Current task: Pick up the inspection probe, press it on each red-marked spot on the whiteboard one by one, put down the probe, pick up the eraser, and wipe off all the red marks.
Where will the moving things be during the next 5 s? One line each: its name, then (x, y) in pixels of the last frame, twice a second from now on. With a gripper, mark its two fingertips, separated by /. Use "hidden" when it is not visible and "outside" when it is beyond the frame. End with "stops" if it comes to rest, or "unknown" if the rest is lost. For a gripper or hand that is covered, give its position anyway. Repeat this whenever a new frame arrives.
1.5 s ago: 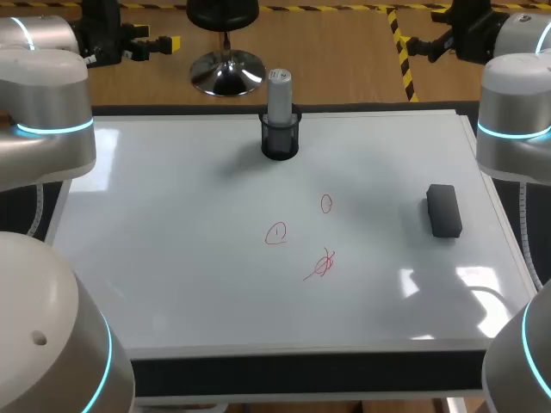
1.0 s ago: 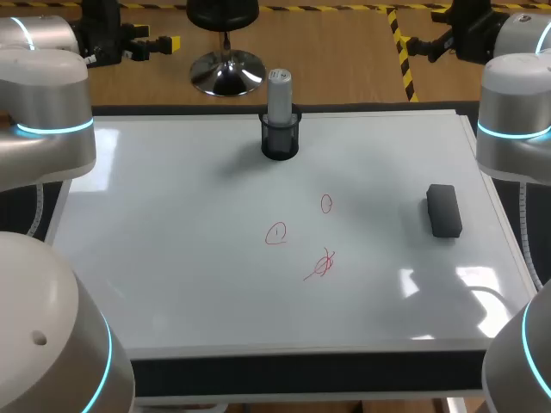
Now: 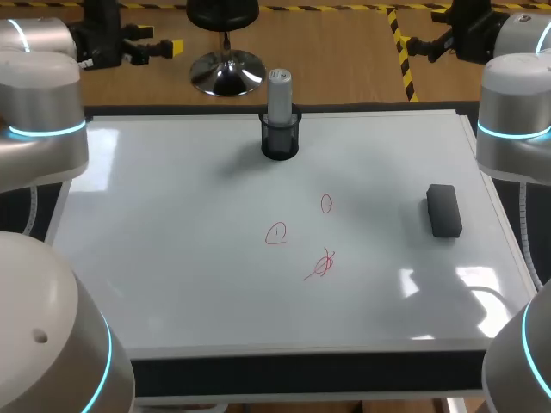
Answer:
robot's left gripper: (153, 31)/(179, 42) (158, 34)/(177, 50) (164, 39)/(176, 59) (174, 39)/(181, 62) (186, 42)/(189, 65) (199, 48)/(200, 71) (219, 49)/(217, 72) (229, 57)/(225, 80) (241, 65)/(233, 89) (254, 77)/(244, 101) (266, 86)/(256, 109)

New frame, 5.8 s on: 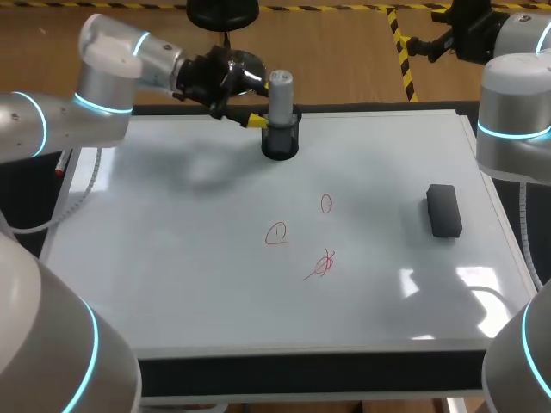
white inspection probe: (281, 111) (279, 109) (280, 110) (280, 108) (279, 105) (279, 97) (282, 79) (282, 63) (272, 54) (263, 46) (260, 43)
robot's left gripper: (278, 96)/(268, 120) (287, 99)/(278, 123) (290, 98)/(281, 122) (293, 102)/(286, 120) (290, 101)/(284, 114) (292, 90)/(285, 104) (294, 72)/(287, 87) (297, 53)/(290, 69) (285, 43)/(278, 60) (274, 34)/(269, 51) (274, 32)/(268, 49)

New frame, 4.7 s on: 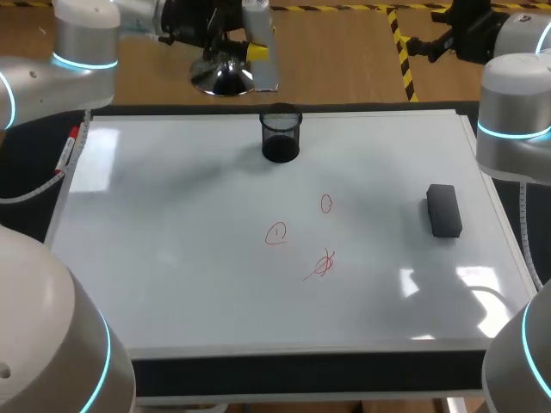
white inspection probe: (260, 42) (260, 43) (253, 46) (229, 52) (204, 69) (191, 98) (195, 125) (216, 143) (242, 161) (256, 173) (264, 183)
robot's left gripper: (274, 32)/(269, 48) (274, 32)/(268, 49) (268, 37)/(262, 54) (243, 42)/(236, 58) (217, 59)/(207, 77) (207, 89)/(196, 108) (211, 117)/(200, 136) (232, 136)/(222, 155) (260, 153)/(250, 172) (274, 166)/(264, 184) (281, 175)/(271, 193)

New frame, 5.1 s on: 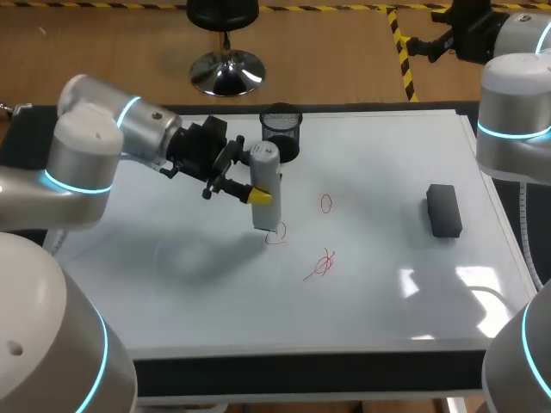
white inspection probe: (265, 185) (271, 194) (273, 199) stops
robot's left gripper: (282, 177)/(272, 196) (288, 186)/(279, 205) (288, 191)/(279, 210) stops
robot's right gripper: (399, 39)/(428, 17) (399, 39)/(428, 17) (399, 39)/(428, 17) (399, 39)/(428, 17) (399, 39)/(428, 17) (399, 39)/(428, 17) (398, 38)/(427, 18) (385, 32)/(418, 22) (384, 31)/(418, 20) (384, 48)/(419, 40) (372, 85)/(412, 83)

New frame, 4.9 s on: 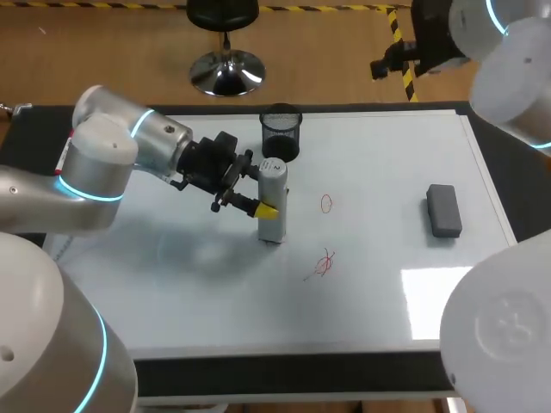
robot's right gripper: (372, 76)/(411, 72) (378, 95)/(422, 94) (378, 95)/(423, 93) (386, 104)/(433, 103) (401, 129)/(452, 129) (424, 145)/(475, 147) (428, 163)/(476, 166) (431, 182)/(478, 185) (427, 193)/(472, 197) (428, 199)/(470, 203) (424, 203)/(465, 207)

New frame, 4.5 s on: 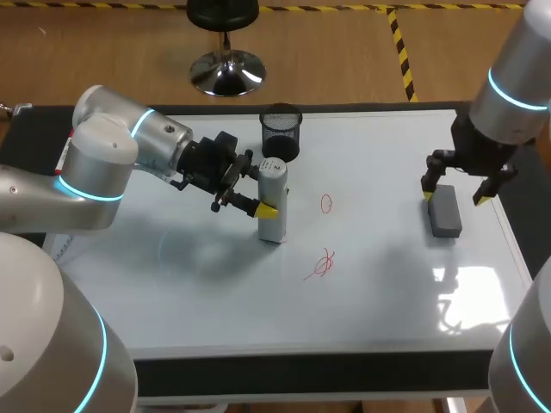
white inspection probe: (272, 200) (272, 200) (272, 200) (272, 200) (272, 200) (272, 200) (272, 200) (272, 200) (272, 201) (270, 196) (265, 185)
dark gray eraser: (444, 211) (444, 211) (444, 211) (444, 210) (443, 207) (442, 205) (442, 201) (442, 196) stops
robot's left gripper: (288, 193)/(278, 212) (288, 193)/(278, 212) (288, 193)/(279, 212) (288, 193)/(279, 212) (288, 193)/(279, 212) (288, 193)/(278, 212) (288, 193)/(279, 212) (288, 193)/(278, 212) (288, 194)/(278, 213) (287, 186)/(278, 205) (284, 181)/(274, 200)
robot's right gripper: (428, 199)/(470, 203) (424, 203)/(465, 207) (419, 209)/(459, 213) (419, 215)/(459, 221) (427, 218)/(452, 221) (429, 217)/(451, 220) (427, 203)/(451, 206) stops

